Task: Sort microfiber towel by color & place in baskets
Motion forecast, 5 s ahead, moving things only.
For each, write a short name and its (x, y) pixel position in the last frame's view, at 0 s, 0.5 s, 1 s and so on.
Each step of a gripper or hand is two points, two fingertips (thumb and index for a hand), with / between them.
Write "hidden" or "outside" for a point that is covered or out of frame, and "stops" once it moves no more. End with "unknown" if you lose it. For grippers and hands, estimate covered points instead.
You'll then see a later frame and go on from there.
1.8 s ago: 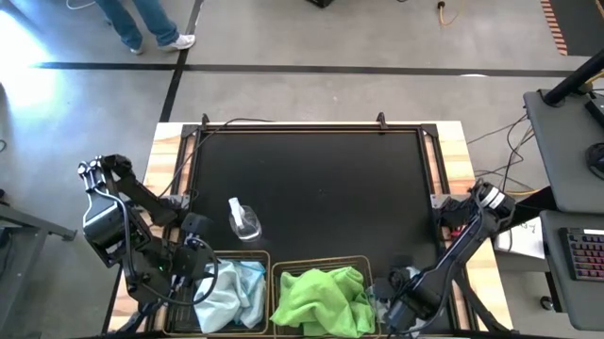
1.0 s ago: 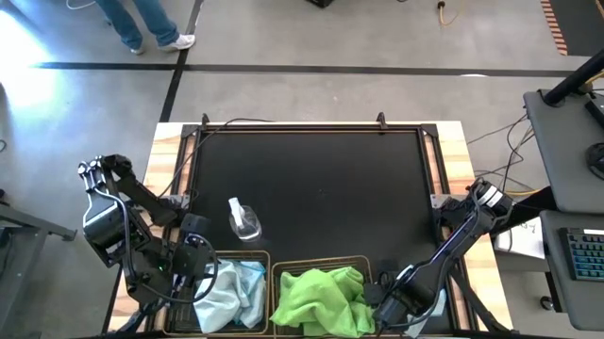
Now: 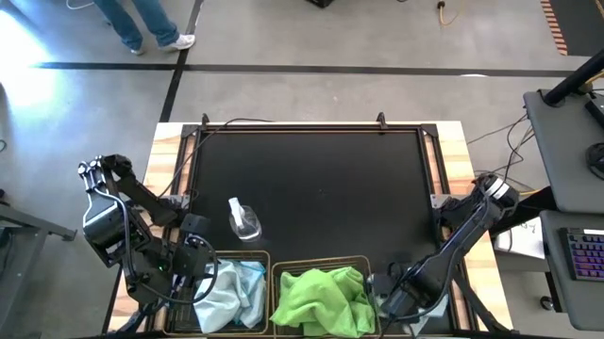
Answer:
light blue microfiber towel: (408, 303) (369, 267) (335, 242) (317, 256) (290, 254) (272, 255) (268, 250) (269, 255) (272, 260) (270, 258) (268, 251)
left gripper: (205, 256)/(192, 281) (206, 255)/(195, 280) (213, 250)/(203, 275) (238, 234)/(234, 253) (253, 230)/(249, 247) (257, 231)/(255, 247) stops
right gripper: (389, 300)/(393, 306) (372, 268)/(374, 274) (354, 243)/(354, 248) (330, 243)/(329, 248) (295, 240)/(295, 244) (269, 238)/(270, 244) (262, 225)/(262, 232) (263, 237)/(264, 244) (264, 251)/(265, 257) (261, 241)/(261, 247) (257, 223)/(258, 230)

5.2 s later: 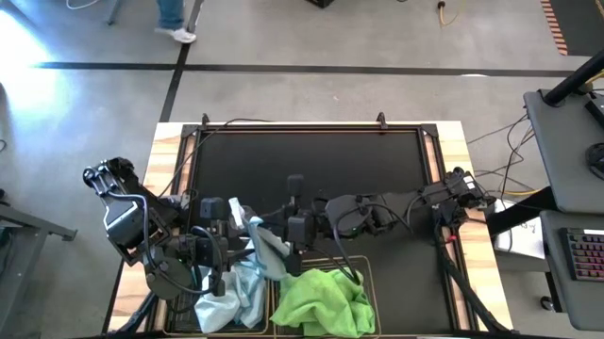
light blue microfiber towel: (267, 248) (271, 251) (275, 253) (277, 256) (276, 258) (276, 260) (277, 259) (278, 258) (277, 258) (276, 258) (267, 264)
left gripper: (260, 232)/(257, 250) (260, 233)/(257, 249) (261, 235)/(258, 248) (262, 237)/(259, 250) (263, 240)/(260, 254) (263, 244)/(261, 259) (266, 242)/(264, 255) (268, 241)/(266, 250) (267, 243)/(265, 250) (266, 244)/(265, 249) (249, 255)/(248, 259)
right gripper: (257, 218)/(258, 225) (264, 225)/(265, 231) (272, 232)/(273, 237) (276, 237)/(277, 242) (276, 239)/(277, 244) (276, 241)/(277, 246) (275, 240)/(277, 245) (275, 239)/(277, 245) (277, 233)/(280, 246) (280, 228)/(283, 246) (287, 216)/(290, 243)

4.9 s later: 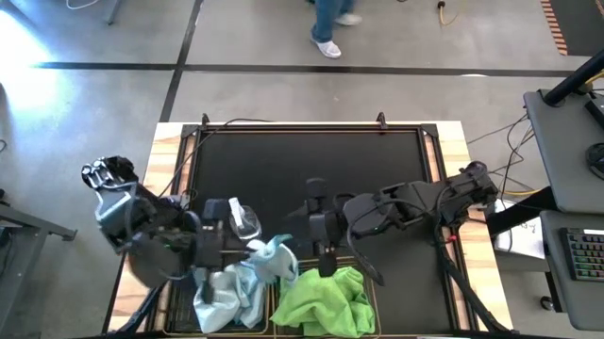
light blue microfiber towel: (272, 259) (245, 282) (227, 291) (214, 291) (213, 292) (219, 298) (221, 302) stops
left gripper: (256, 250)/(255, 253) (221, 279)/(219, 282) (187, 291)/(184, 295) (163, 295)/(160, 299) (165, 293)/(163, 298) (187, 296)/(184, 301) (200, 297)/(197, 301) (210, 285)/(201, 307) (212, 283)/(200, 309) (210, 285)/(199, 310) (208, 286)/(198, 310)
right gripper: (284, 217)/(287, 245) (299, 215)/(300, 234) (307, 214)/(307, 234) (307, 214)/(307, 234) (311, 215)/(310, 234) (312, 216)/(311, 235) (312, 217)/(311, 236) (313, 218)/(312, 237) stops

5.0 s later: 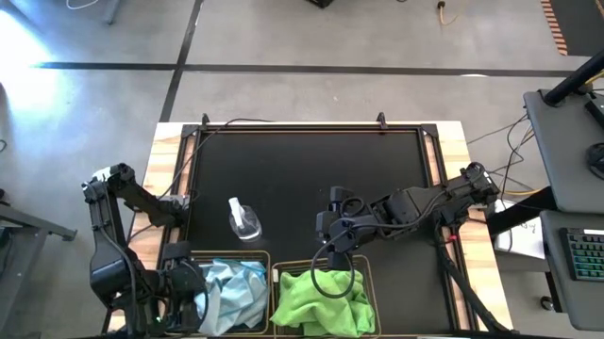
left gripper: (208, 286)/(198, 310) (213, 282)/(201, 303) (211, 276)/(205, 296) (208, 271)/(206, 291) (201, 270)/(198, 290) (197, 260)/(194, 279) (195, 247)/(191, 263) (191, 242)/(185, 257) (187, 241)/(181, 253) (188, 242)/(182, 256) (179, 259)/(173, 275)
right gripper: (316, 220)/(315, 239) (316, 220)/(315, 239) (317, 220)/(317, 238) (320, 220)/(321, 238) (332, 222)/(335, 239) (352, 222)/(357, 239) (374, 222)/(381, 237) (386, 219)/(391, 233) (395, 214)/(402, 227) stops

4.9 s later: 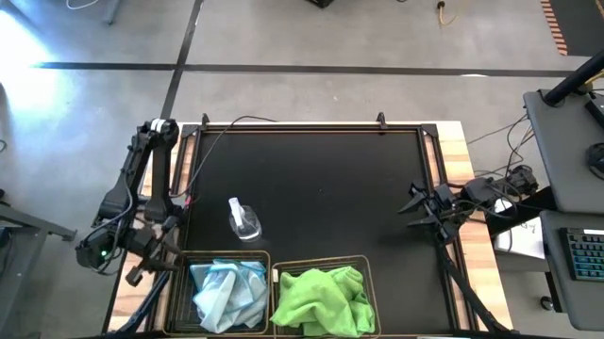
left gripper: (183, 253)/(179, 269) (161, 283)/(149, 296) (140, 307)/(125, 315) (132, 309)/(116, 315) (126, 311)/(110, 316) (124, 314)/(108, 317) (124, 314)/(109, 318) (126, 315)/(112, 319) (150, 302)/(136, 307) (188, 281)/(173, 288) (223, 258)/(208, 266)

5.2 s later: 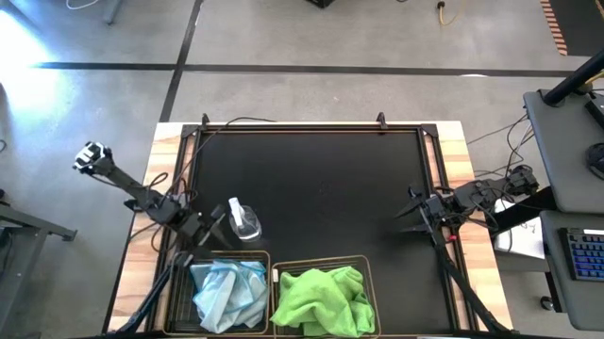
clear spray bottle: (244, 221) (244, 221) (246, 211) (245, 195) (246, 188) (246, 196) stops
left gripper: (233, 249)/(218, 256) (236, 222)/(233, 236) (236, 205)/(235, 217) (237, 182)/(238, 191) (234, 166)/(236, 174) stops
gloved human hand: outside outside outside outside outside outside outside outside outside (301, 303)/(300, 277) (250, 222)/(258, 193)

